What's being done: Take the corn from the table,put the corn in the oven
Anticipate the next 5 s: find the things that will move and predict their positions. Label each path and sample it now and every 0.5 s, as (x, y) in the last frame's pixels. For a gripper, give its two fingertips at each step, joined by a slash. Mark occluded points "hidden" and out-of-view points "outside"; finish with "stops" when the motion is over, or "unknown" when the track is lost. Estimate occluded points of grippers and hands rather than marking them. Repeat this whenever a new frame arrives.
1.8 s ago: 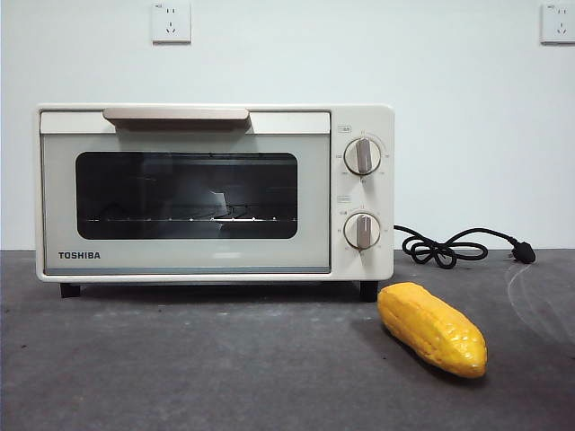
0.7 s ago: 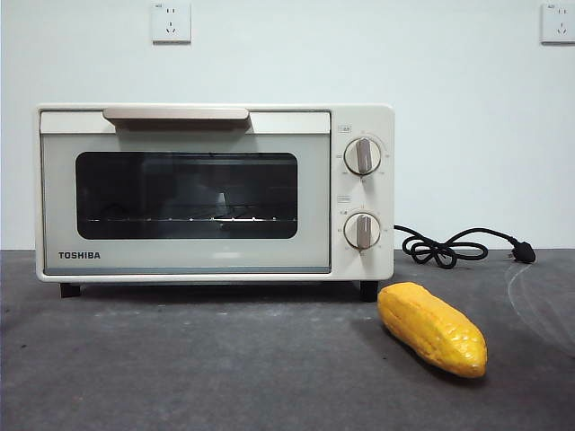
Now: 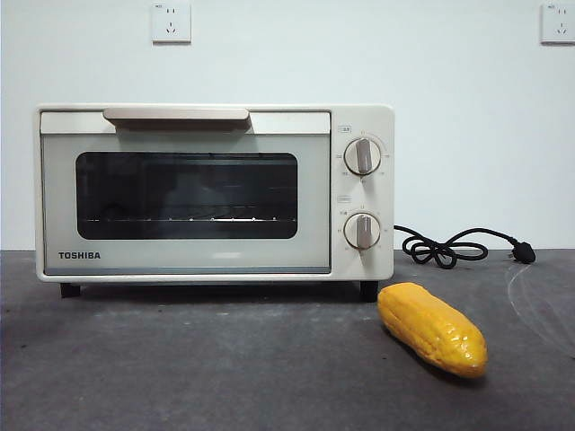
yellow corn cob: (432, 330) (432, 330) (432, 330) (432, 330) (432, 330) (432, 330) (437, 322) (423, 232) hidden hidden hidden
left gripper: outside outside outside outside outside outside outside outside outside (128, 6)/(131, 2) (153, 50)/(157, 44)
right gripper: outside outside outside (386, 63)/(475, 117) (374, 205)/(470, 227) (378, 318)/(469, 313) (405, 342)/(471, 324) (394, 248)/(446, 226) outside outside outside

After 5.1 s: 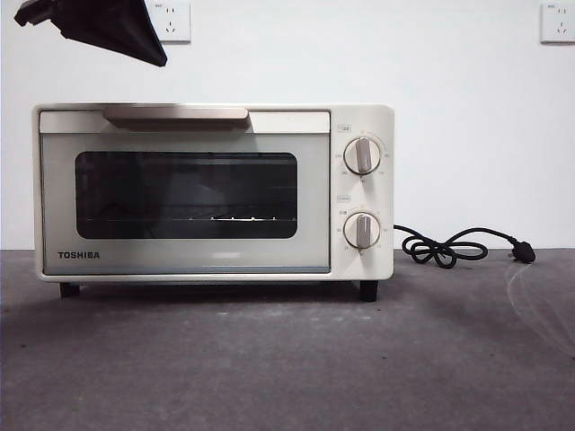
yellow corn cob: hidden hidden hidden hidden hidden hidden hidden hidden (130, 97) (155, 130) (184, 145)
oven door with glass window: (186, 192) (186, 192) (186, 192) (177, 192) (171, 295) stops
left gripper: (162, 66)/(166, 60) (160, 105)/(164, 100) (157, 112)/(162, 107) (144, 123)/(149, 117) (74, 223)/(82, 218) (111, 20)/(115, 15) outside outside outside outside outside
right gripper: outside outside outside outside outside outside outside outside (118, 114)/(145, 91) (145, 139)/(166, 123) (175, 153)/(194, 138)

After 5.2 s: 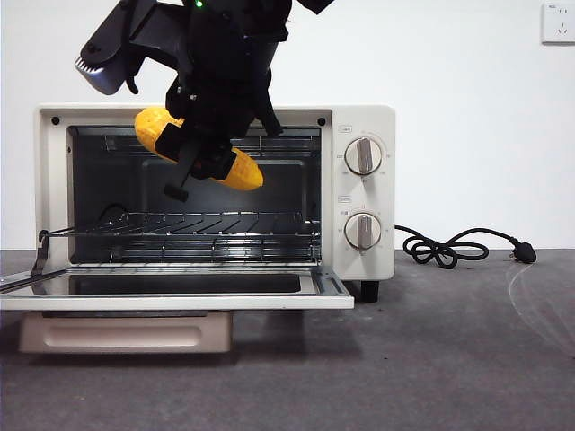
yellow corn cob: (199, 149) (229, 174) (221, 179) (220, 204) (226, 205) stops
right gripper: (189, 157)/(207, 142) (220, 180)/(236, 166) (213, 185)/(229, 170) (200, 189)/(241, 171) (184, 186)/(227, 167) (113, 151)/(167, 143) (13, 94)/(81, 105) outside outside outside outside

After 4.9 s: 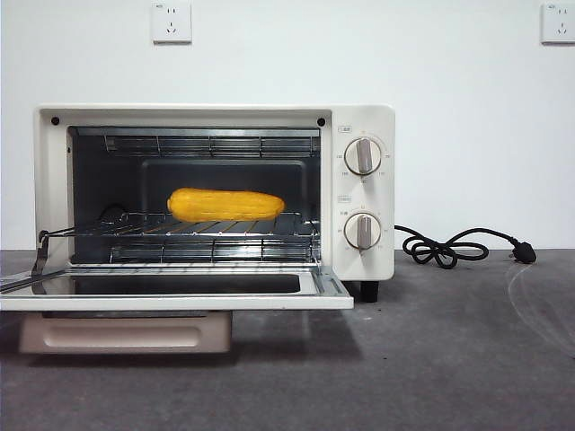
yellow corn cob: (226, 205) (226, 205) (226, 205) (226, 205) (228, 203) (233, 193) (235, 198) stops
oven door with glass window: (171, 296) (171, 296) (171, 296) (171, 296) (173, 276) (177, 202) (186, 190) stops
right gripper: outside (391, 21)/(399, 28) (393, 22)/(402, 30) (394, 23)/(403, 31) (395, 24)/(404, 31) (395, 24)/(404, 31) (396, 24)/(405, 32) (398, 26)/(407, 34) (408, 35)/(418, 42) (419, 43)/(429, 50) (420, 44)/(430, 51)

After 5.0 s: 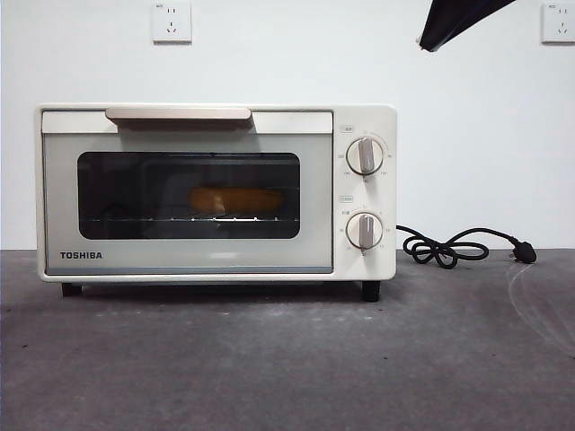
right gripper: (420, 44)/(430, 51) (420, 44)/(430, 51) (421, 45)/(432, 52) (421, 45)/(432, 52) (421, 45)/(432, 52) (422, 45)/(432, 52) (422, 46)/(433, 53) (422, 46)/(433, 53) (423, 45)/(433, 52) (428, 32)/(436, 39) outside

